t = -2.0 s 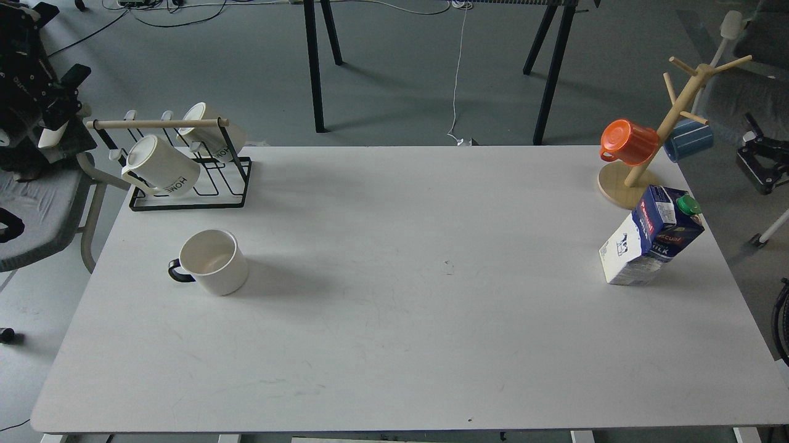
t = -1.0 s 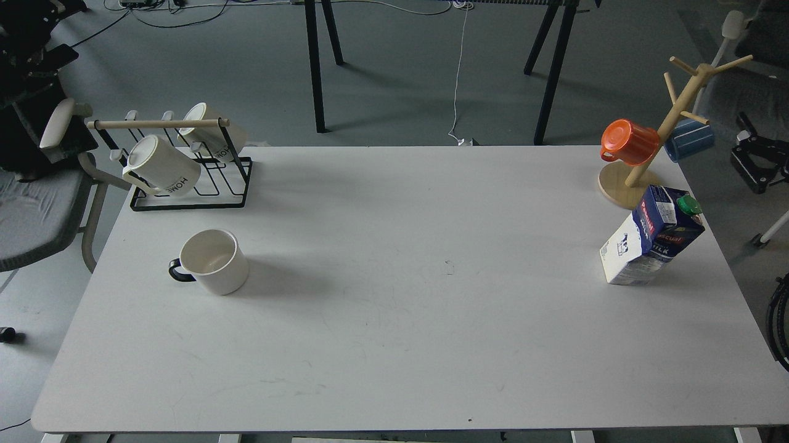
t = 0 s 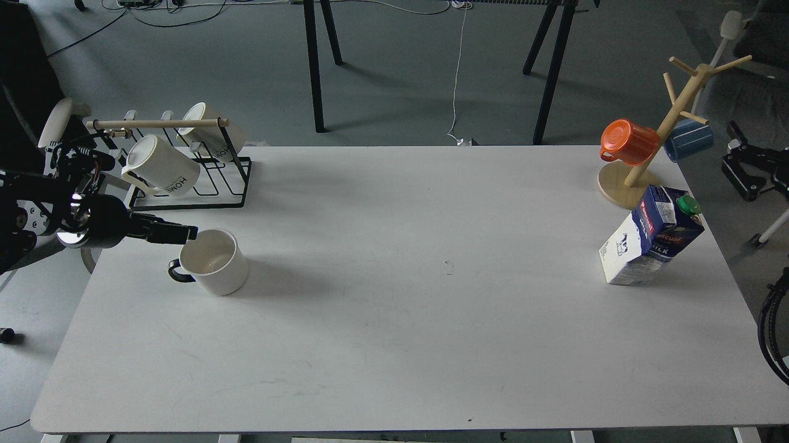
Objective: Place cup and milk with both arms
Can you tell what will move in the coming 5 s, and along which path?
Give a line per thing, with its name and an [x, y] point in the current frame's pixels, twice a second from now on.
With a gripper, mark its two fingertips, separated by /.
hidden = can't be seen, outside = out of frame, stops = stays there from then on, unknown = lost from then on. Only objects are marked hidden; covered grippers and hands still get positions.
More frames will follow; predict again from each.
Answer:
white mug with black handle: [212, 262] [212, 262] [212, 262] [212, 262] [224, 251] [344, 231] [385, 257] [389, 273] [395, 282] [398, 288] [398, 288]
robot's left gripper: [192, 233]/[151, 223] [201, 244]/[160, 234] [210, 251]/[179, 245] [201, 245]/[200, 245] [207, 236]/[206, 236] [331, 196]/[330, 195] [385, 236]/[384, 235] [385, 261]/[382, 259] [390, 269]/[380, 259] [391, 211]/[362, 208] [204, 9]/[221, 59]
robot's right gripper: outside/[732, 125] outside/[731, 125] outside/[732, 126] outside/[732, 129] outside/[733, 130] outside/[752, 126] outside/[756, 126] outside/[754, 128] outside/[754, 129] outside/[758, 120] outside/[774, 267]

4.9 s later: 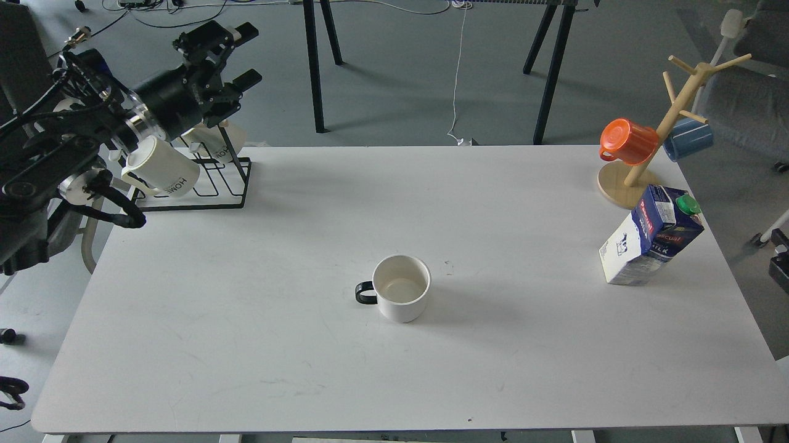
blue and white milk carton: [648, 236] [648, 236] [648, 236] [648, 236] [648, 236] [648, 236] [648, 236] [646, 236] [638, 239] [597, 222] [511, 234]
robot's left gripper: [239, 25]/[248, 71] [171, 15]/[196, 66] [174, 31]/[198, 81] [174, 41]/[197, 90] [175, 46]/[198, 94] [175, 52]/[197, 101] [171, 55]/[194, 103] [168, 59]/[191, 107] [166, 62]/[188, 109] [167, 66]/[189, 113] [162, 76]/[182, 121]
robot's right gripper: outside/[777, 241] [739, 299]/[681, 306] [714, 275]/[658, 282] [719, 253]/[662, 259] [715, 245]/[658, 250] [699, 246]/[644, 251] [695, 247]/[641, 252] [658, 235]/[634, 238] [652, 239]/[632, 241] [609, 219]/[590, 224] [519, 230]/[502, 238]

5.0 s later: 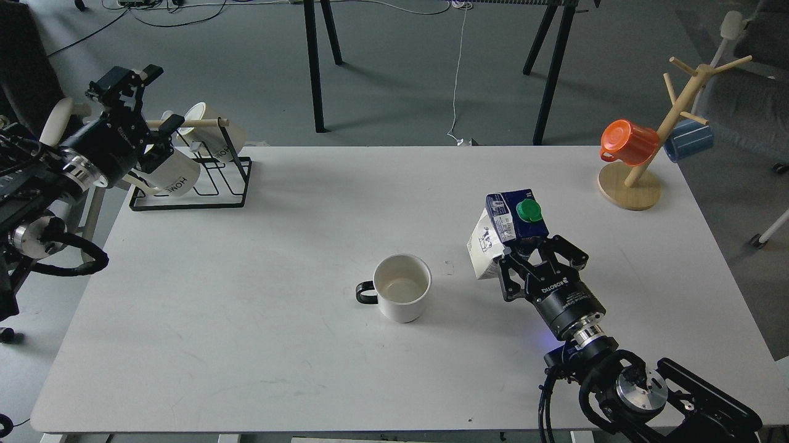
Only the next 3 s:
blue and white milk carton: [507, 235] [481, 249] [473, 254] stops
robot's right gripper: [518, 231]/[500, 239] [493, 245]/[476, 254] [486, 257]/[462, 271] [492, 257]/[449, 284] [496, 266]/[451, 294] [572, 290]/[525, 322] [771, 206]/[703, 233]

